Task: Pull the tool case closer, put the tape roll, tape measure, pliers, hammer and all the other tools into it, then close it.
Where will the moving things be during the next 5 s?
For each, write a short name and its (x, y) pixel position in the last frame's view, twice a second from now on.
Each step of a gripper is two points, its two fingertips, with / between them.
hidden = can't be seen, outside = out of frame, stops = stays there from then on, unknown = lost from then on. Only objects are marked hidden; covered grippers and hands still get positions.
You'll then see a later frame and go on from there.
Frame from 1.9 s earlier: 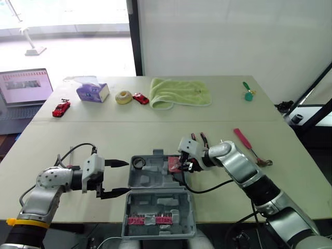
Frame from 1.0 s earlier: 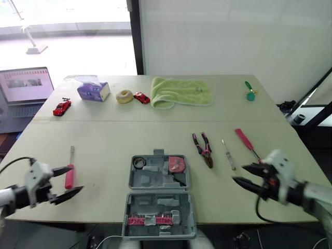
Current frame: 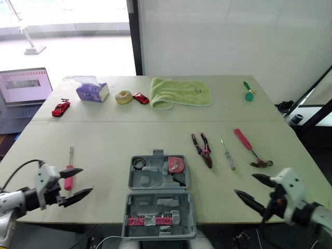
pink and black pliers: (203, 149) (203, 149) (203, 146) (203, 142) (192, 148) (174, 160) (156, 173) (149, 177) stops
left gripper: (84, 170)/(93, 188) (109, 173)/(115, 197) (116, 171)/(121, 196) (118, 167)/(123, 192) (119, 165)/(124, 190) (120, 164)/(123, 190) (120, 163)/(123, 189) (115, 160)/(118, 187) (111, 161)/(115, 187) (109, 163)/(113, 189) (107, 165)/(111, 191)
right gripper: (252, 175)/(234, 189) (220, 162)/(206, 169) (212, 156)/(203, 159) (211, 150)/(205, 153) (199, 153)/(196, 156) (182, 161)/(180, 165) (164, 169)/(163, 174) (159, 173)/(158, 178) (155, 174)/(155, 179) (151, 173)/(151, 177) (147, 171)/(147, 175)

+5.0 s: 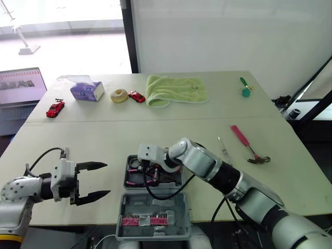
grey plastic tool case: (154, 198) (155, 200) (154, 199) (154, 199) (158, 198) (159, 196) (158, 189) (156, 181) (156, 175) (159, 174) (160, 174)
pink tape measure: (172, 165) (173, 169) (173, 167) (173, 166) (178, 167) (179, 165) (177, 159) (175, 154) (173, 149) (175, 148) (176, 148)
black tape roll: (134, 163) (136, 167) (136, 165) (136, 164) (141, 163) (142, 161) (141, 156) (140, 151) (139, 147) (141, 146) (142, 146)
pink and black pliers: (149, 177) (151, 182) (151, 181) (151, 180) (156, 179) (157, 178) (155, 172) (153, 166) (151, 161) (154, 160) (156, 160)
left gripper: (107, 165)/(111, 191) (107, 166)/(110, 192) (110, 172)/(114, 197) (111, 195)/(111, 197) (124, 192)/(124, 194) (133, 186)/(133, 188) (132, 180)/(132, 182) (131, 174)/(131, 176) (131, 169)/(131, 171) (134, 168)/(134, 170) (134, 167)/(134, 169)
right gripper: (147, 171)/(147, 175) (147, 175)/(147, 179) (151, 160)/(150, 162) (190, 182)/(190, 184) (192, 190)/(192, 192) (187, 188)/(187, 190) (183, 180)/(183, 182) (179, 172)/(179, 174) (177, 165)/(177, 167) (179, 165)/(179, 167) (183, 165)/(183, 167)

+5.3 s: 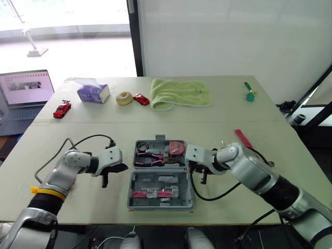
thin clear tester screwdriver: (229, 156) (229, 156) (229, 156) (229, 156) (229, 156) (229, 156) (220, 167) (212, 182) (211, 185) stops
left gripper: (128, 166)/(128, 168) (77, 158)/(79, 162) (18, 182)/(37, 192) (49, 164)/(63, 178) (98, 157)/(105, 178) (110, 166)/(115, 191) (113, 162)/(118, 188) (114, 161)/(118, 186) (113, 162)/(116, 187) (115, 165)/(117, 190) (117, 169)/(119, 194)
right gripper: (188, 164)/(188, 166) (237, 158)/(236, 160) (304, 181)/(286, 195) (268, 164)/(253, 178) (230, 154)/(214, 159) (229, 156)/(224, 157) (220, 169)/(217, 170) (214, 185)/(209, 186) (231, 164)/(213, 166) (229, 172)/(210, 171) (221, 182)/(205, 179)

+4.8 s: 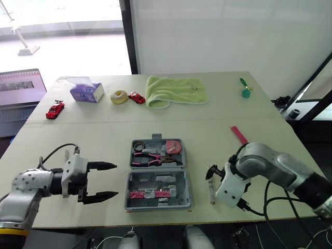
thin clear tester screwdriver: (211, 185) (214, 189) (218, 193) (210, 182) (210, 182) (209, 182) (209, 182) (201, 168) (179, 156) (160, 169) (153, 173)
left gripper: (117, 167)/(119, 192) (118, 167)/(121, 193) (120, 164)/(123, 190) (122, 160)/(125, 186) (122, 161)/(125, 186) (121, 161)/(124, 187) (120, 159)/(122, 184) (117, 160)/(120, 184) (115, 160)/(117, 184) (115, 162)/(116, 187) (116, 163)/(116, 188)
right gripper: (224, 182)/(206, 179) (220, 185)/(210, 186) (218, 191)/(218, 196) (209, 178)/(207, 181) (212, 181)/(202, 183) (213, 184)/(198, 186) (210, 182)/(201, 184) (202, 168)/(199, 169) (179, 154)/(177, 157) (160, 168)/(159, 171) (153, 171)/(153, 174)

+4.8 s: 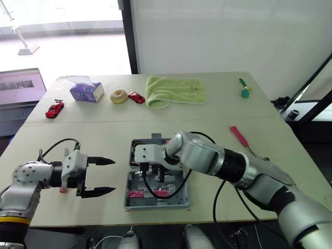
left gripper: (116, 163)/(116, 188) (117, 162)/(116, 188) (117, 162)/(117, 188) (117, 160)/(118, 185) (117, 160)/(118, 185) (117, 159)/(118, 184) (98, 158)/(103, 181) (67, 157)/(77, 176) (49, 159)/(63, 175) (51, 167)/(66, 181) (93, 167)/(104, 186)
right gripper: (155, 170)/(154, 173) (151, 172)/(150, 175) (150, 174)/(150, 177) (149, 174)/(149, 177) (150, 174)/(149, 178) (150, 173)/(150, 178) (174, 170)/(172, 176) (213, 164)/(208, 172) (248, 163)/(237, 172) (276, 168)/(257, 177) (277, 158)/(255, 162)

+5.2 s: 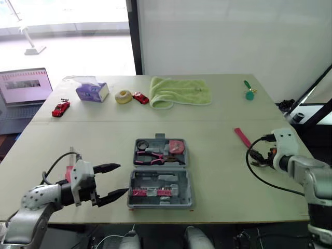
pink-handled claw hammer: (252, 150) (252, 150) (254, 149) (230, 157) (206, 169) (207, 173) (206, 174) (208, 173) (202, 172) (180, 174) (166, 174)
left gripper: (121, 165)/(129, 188) (130, 173)/(137, 201) (131, 169)/(137, 197) (121, 167)/(126, 195) (119, 160)/(123, 186) (120, 158)/(123, 186) (119, 157)/(123, 184) (118, 155)/(121, 182) (116, 157)/(118, 183) (111, 160)/(112, 187) (109, 162)/(108, 190)
right gripper: (270, 149)/(248, 151) (261, 151)/(246, 155) (257, 152)/(253, 154) (233, 162)/(229, 163) (209, 175)/(204, 176) (211, 180)/(204, 180) (212, 181)/(201, 182) (213, 183)/(205, 184) (208, 181)/(204, 182) (187, 174)/(186, 178) (175, 171)/(174, 175)

